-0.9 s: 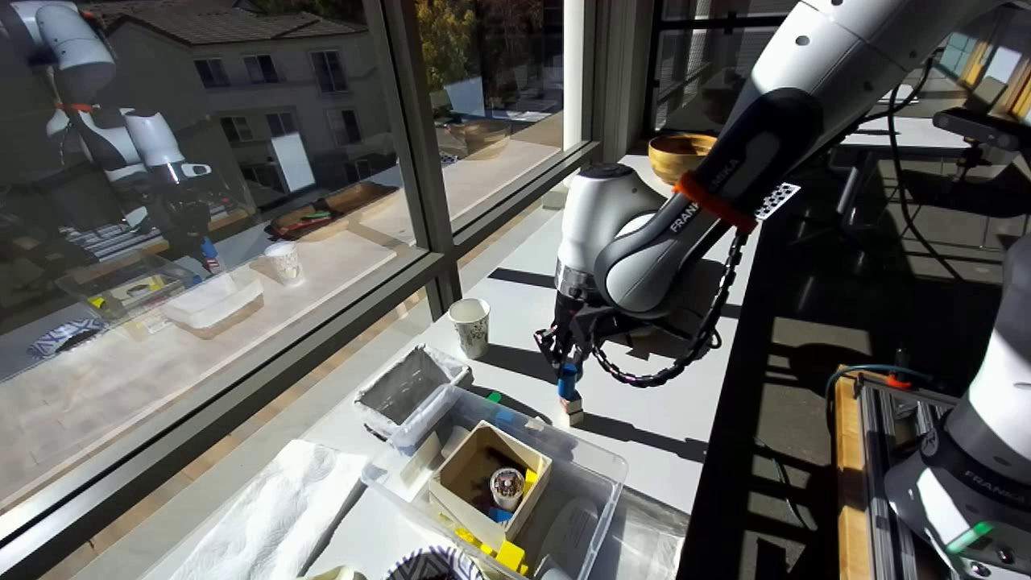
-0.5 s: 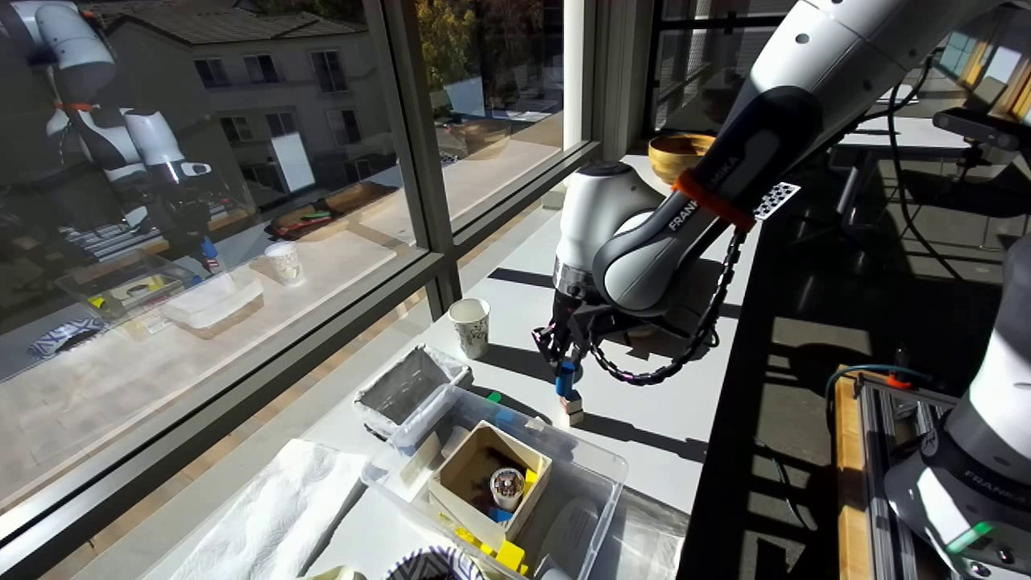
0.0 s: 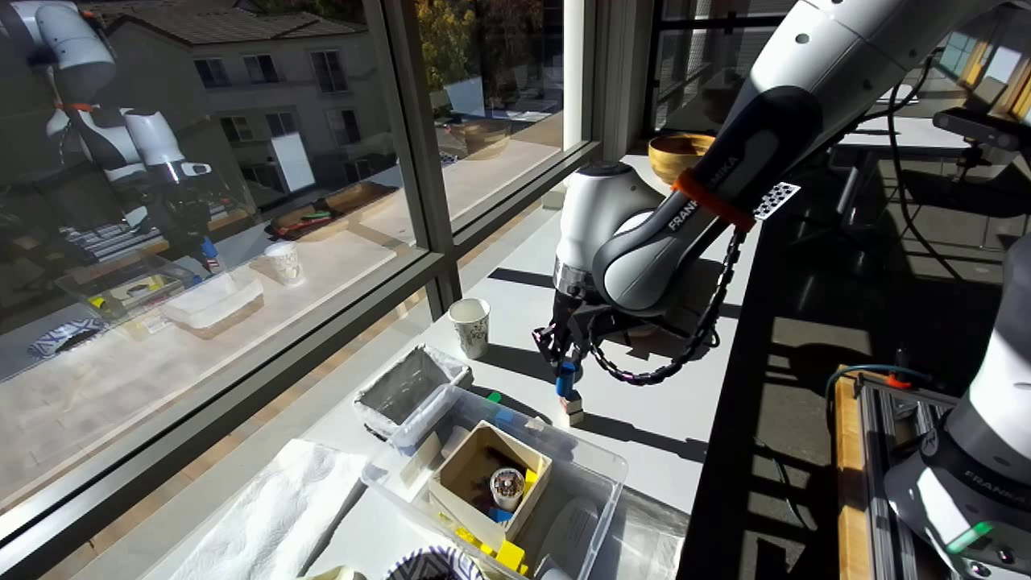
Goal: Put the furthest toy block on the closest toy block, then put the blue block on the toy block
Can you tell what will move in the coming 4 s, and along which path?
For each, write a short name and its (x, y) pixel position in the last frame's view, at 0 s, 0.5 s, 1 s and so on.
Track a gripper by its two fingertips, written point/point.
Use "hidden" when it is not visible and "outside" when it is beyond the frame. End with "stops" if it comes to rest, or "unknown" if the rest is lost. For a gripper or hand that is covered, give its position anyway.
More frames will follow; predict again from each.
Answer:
gripper: (574, 368)/(559, 372) (576, 369)/(560, 374) (577, 370)/(561, 374) (578, 370)/(562, 375) (580, 372)/(564, 377) (593, 365)/(554, 377) (597, 356)/(555, 375) (594, 325)/(557, 357) (579, 305)/(545, 341)

